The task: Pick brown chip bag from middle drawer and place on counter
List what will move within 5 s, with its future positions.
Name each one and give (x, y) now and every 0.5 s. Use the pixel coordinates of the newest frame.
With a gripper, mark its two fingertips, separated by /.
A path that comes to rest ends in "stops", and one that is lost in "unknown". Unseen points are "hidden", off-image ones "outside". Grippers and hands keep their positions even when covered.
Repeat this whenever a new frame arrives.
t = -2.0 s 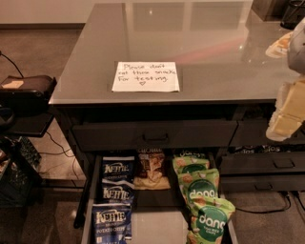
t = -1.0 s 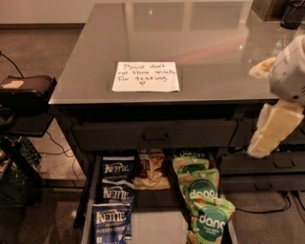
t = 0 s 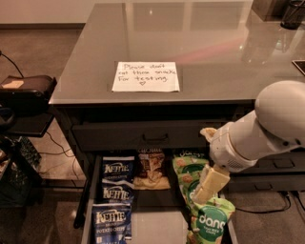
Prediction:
robot gripper: (196, 201)/(201, 132) (192, 202)/(200, 135) (183, 203)/(196, 142) (173, 204)/(191, 150) (169, 203)/(188, 152) (166, 202)/(185, 154) (160, 199)/(178, 156) (154, 197)/(172, 155) (149, 196)/(167, 156) (147, 193)/(165, 155) (146, 191)/(163, 152)

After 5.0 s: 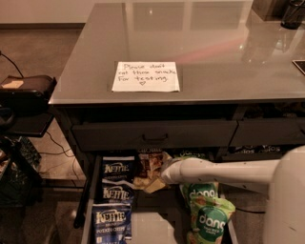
brown chip bag: (151, 165) (151, 165) (151, 165) (151, 165) (151, 165) (151, 165) (152, 162) (153, 160) (155, 158) (156, 160) (160, 167)
robot gripper: (146, 191)/(163, 152) (147, 188)/(164, 152) (147, 187)/(165, 153) (149, 186)/(165, 154) (150, 184)/(164, 156) (151, 181)/(159, 161) (151, 175)/(156, 164) (152, 172)/(155, 166) (153, 171)/(156, 165) (155, 172)/(158, 166) (158, 178)/(160, 173)

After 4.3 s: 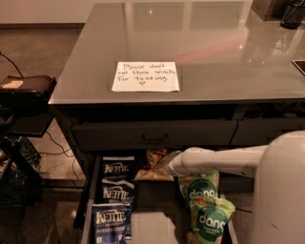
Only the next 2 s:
brown chip bag: (155, 158) (159, 164) (162, 171) (165, 178) (169, 189)
robot gripper: (154, 170)/(157, 164) (157, 176)/(159, 171) (159, 183)/(162, 177) (163, 191)/(166, 185) (169, 202)/(172, 196)

